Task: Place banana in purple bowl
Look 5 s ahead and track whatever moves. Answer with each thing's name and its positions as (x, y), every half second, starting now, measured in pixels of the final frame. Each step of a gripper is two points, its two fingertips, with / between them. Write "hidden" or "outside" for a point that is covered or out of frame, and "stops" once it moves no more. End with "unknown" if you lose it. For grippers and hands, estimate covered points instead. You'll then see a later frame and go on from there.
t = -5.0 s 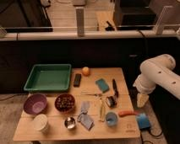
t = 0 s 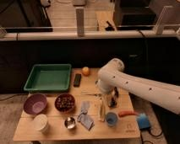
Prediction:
yellow banana: (102, 111) (102, 111) (102, 111) (102, 111) (102, 111) (102, 111) (101, 111) (101, 111) (101, 111) (97, 111) (93, 110)
robot's right gripper: (106, 103)/(96, 86) (104, 104)/(94, 88) (102, 105)/(91, 90) (100, 106)/(88, 91) (98, 105)/(85, 91) (95, 103)/(82, 91) (99, 106)/(84, 96) (101, 108)/(83, 101) (101, 110)/(86, 104) (98, 109)/(92, 107) (95, 108)/(93, 108)

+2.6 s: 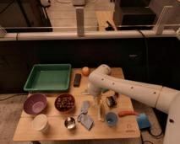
yellow banana: (102, 111) (101, 111) (101, 111) (100, 111) (96, 110) (92, 110) (92, 108) (92, 105) (92, 103) (91, 101) (91, 99)
robot's right gripper: (96, 104)/(83, 91) (99, 107)/(84, 96) (101, 109)/(83, 102) (101, 110)/(87, 105) (97, 108)/(93, 107) (95, 109)/(92, 108) (93, 105)/(92, 105) (93, 102)/(91, 101) (94, 101)/(89, 99) (93, 100)/(89, 98) (92, 99)/(88, 97)

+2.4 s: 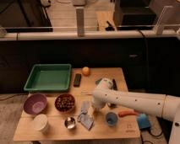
yellow banana: (93, 110) (92, 108) (92, 106) (92, 104) (91, 102) (91, 100) (91, 97) (91, 95) (90, 93) (90, 91) (90, 89)
robot's right gripper: (95, 108)/(93, 108) (94, 106)/(92, 105) (93, 102)/(92, 102) (94, 101)/(89, 99) (93, 100)/(89, 98) (91, 99)/(88, 97) (93, 98)/(87, 95) (92, 96)/(88, 94) (91, 92)/(89, 91) (90, 89)/(89, 89) (89, 87)/(88, 86)

